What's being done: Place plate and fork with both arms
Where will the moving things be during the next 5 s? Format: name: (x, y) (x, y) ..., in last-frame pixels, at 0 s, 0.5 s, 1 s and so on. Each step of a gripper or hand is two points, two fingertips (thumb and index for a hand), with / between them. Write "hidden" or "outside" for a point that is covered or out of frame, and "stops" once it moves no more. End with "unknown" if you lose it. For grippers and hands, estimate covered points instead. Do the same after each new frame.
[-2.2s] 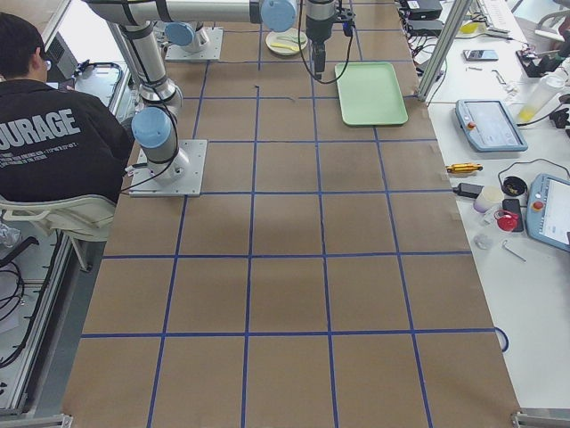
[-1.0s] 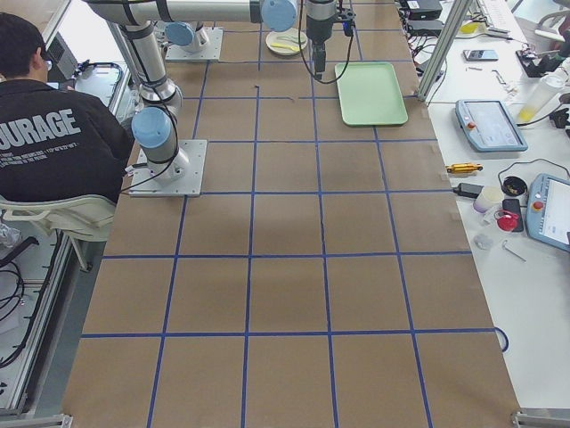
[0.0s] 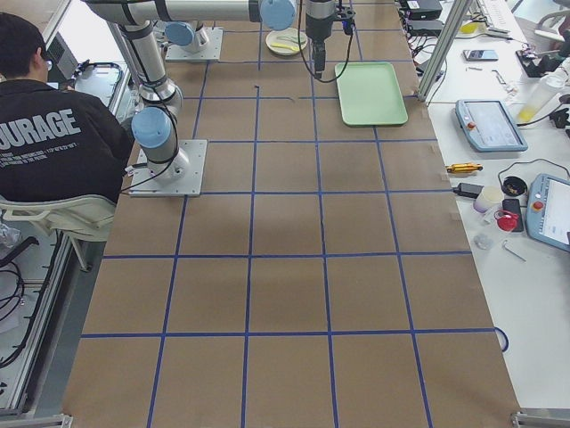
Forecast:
cream round plate: (287, 42) (287, 42) (287, 42) (287, 42) (287, 42) (287, 42) (287, 42) (289, 42) (302, 41) (327, 49) (352, 57)
yellow plastic fork: (285, 45) (285, 45) (285, 45) (285, 45) (285, 45) (285, 45) (285, 45) (287, 45) (301, 44) (326, 53) (351, 62)
pale green spoon: (289, 38) (289, 38) (289, 38) (289, 38) (289, 38) (289, 38) (289, 38) (291, 38) (304, 37) (330, 46) (355, 54)
person's right hand: outside outside outside outside outside outside outside (60, 71)/(64, 70) (54, 62)/(60, 61) (53, 60)/(60, 59) (51, 58)/(59, 57)
robot's left gripper: outside outside outside/(303, 1) (297, 1)/(298, 12) (289, 14)/(289, 22) (287, 23)/(288, 29) (286, 27)/(287, 32) (287, 29)/(287, 30) (298, 24)/(298, 24) (318, 23)/(319, 23) (344, 38)/(344, 38)

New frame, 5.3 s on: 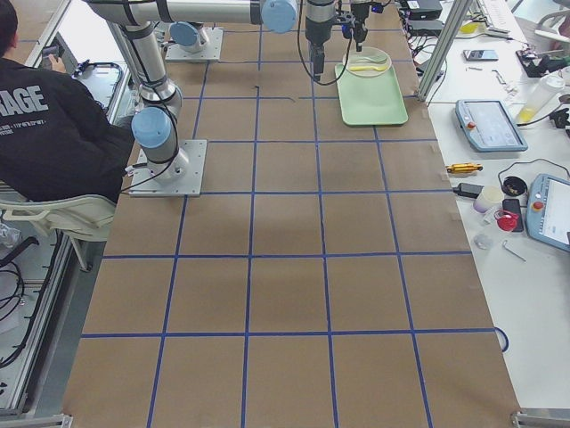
cream round plate: (369, 62) (373, 76) (373, 83) (372, 87) stops
yellow plastic fork: (368, 68) (372, 82) (372, 89) (372, 94) stops
pale green spoon: (371, 60) (376, 73) (376, 80) (376, 85) stops
robot's left gripper: (359, 53)/(359, 54) (365, 71)/(365, 71) (365, 74)/(366, 75) (354, 48)/(359, 55) (327, 17)/(332, 27) (307, 0)/(311, 11) outside/(308, 7) stops
robot's right gripper: (314, 63)/(316, 81) (314, 63)/(316, 81) (314, 63)/(316, 81) (314, 63)/(316, 81) (314, 63)/(316, 81) (314, 63)/(315, 81) (316, 64)/(318, 82) (331, 59)/(335, 75) (360, 65)/(361, 80) (368, 75)/(368, 90) (365, 83)/(365, 95)

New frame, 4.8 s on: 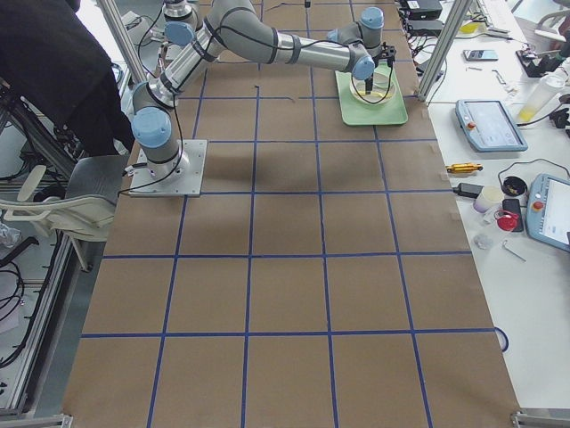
yellow plastic fork: (372, 94) (372, 94) (372, 94) (373, 94) (374, 95) (375, 96) (375, 109) stops
person's right hand: outside outside outside outside outside (94, 127)/(103, 127) (81, 104)/(91, 103) (75, 95)/(85, 93) (73, 91)/(82, 89) (79, 93)/(88, 91) (84, 95)/(93, 94)
robot's right gripper: (367, 79)/(367, 93) (364, 87)/(364, 96) (364, 90)/(364, 98) (364, 92)/(364, 96) (365, 89)/(366, 93) (369, 104)/(370, 108) (364, 108)/(366, 115) (364, 90)/(368, 106) (329, 69)/(331, 86) (303, 61)/(303, 78) (302, 60)/(302, 77)

